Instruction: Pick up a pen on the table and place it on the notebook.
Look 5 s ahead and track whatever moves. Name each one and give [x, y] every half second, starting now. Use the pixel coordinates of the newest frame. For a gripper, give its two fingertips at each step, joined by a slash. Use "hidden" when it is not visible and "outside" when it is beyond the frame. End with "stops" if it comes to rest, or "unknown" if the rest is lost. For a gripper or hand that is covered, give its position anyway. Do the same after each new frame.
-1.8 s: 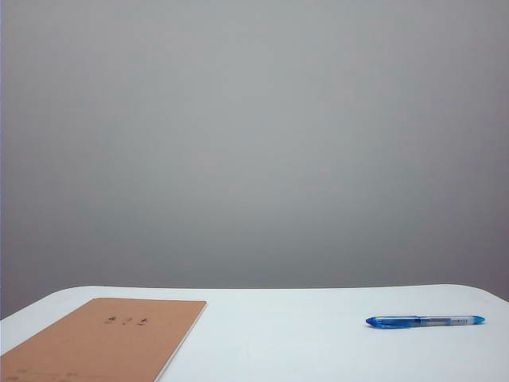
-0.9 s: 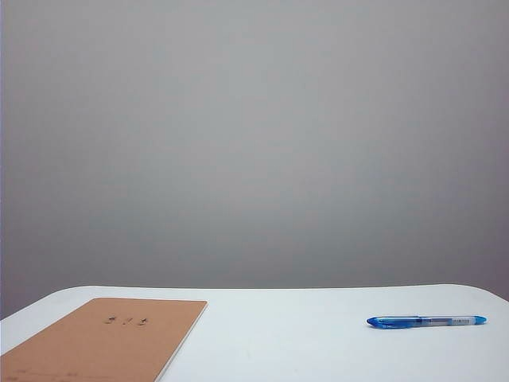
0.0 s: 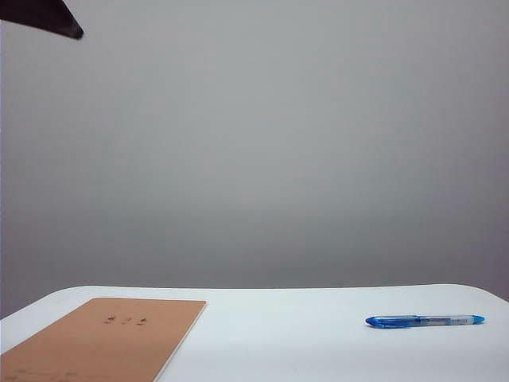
blue pen: [425, 322] [425, 322] [425, 322] [425, 322] [425, 322] [425, 321] [421, 318] [419, 316] [376, 261] [262, 208] [171, 229]
robot's left gripper: [84, 42]/[84, 42] [139, 72]/[139, 72] [171, 75]/[171, 75] [186, 57]/[186, 57] [185, 59]/[185, 59] [186, 62]/[186, 62] [186, 62]/[186, 62] [190, 81]/[190, 81] [183, 59]/[183, 59] outside outside
robot's right gripper: outside [449, 80]/[449, 80] [448, 187]/[448, 187] [451, 277]/[447, 273] [448, 285]/[438, 276] [449, 307]/[438, 297] [444, 326]/[435, 317] [437, 322]/[436, 321] [396, 253]/[396, 253] [277, 212]/[278, 212] [166, 222]/[168, 223]

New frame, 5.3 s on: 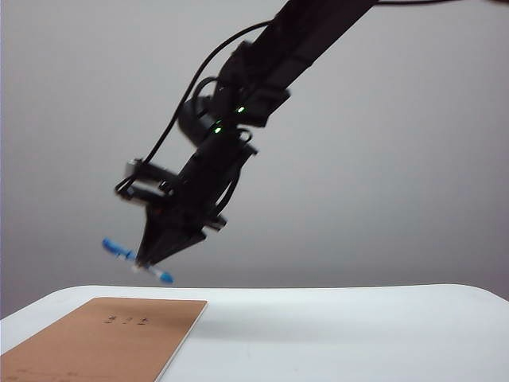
blue pen: [137, 261] [120, 330] [113, 333] stops
robot's right gripper: [138, 267]/[140, 267] [110, 337]/[115, 337] [92, 259]/[144, 264] outside outside outside outside outside outside outside outside

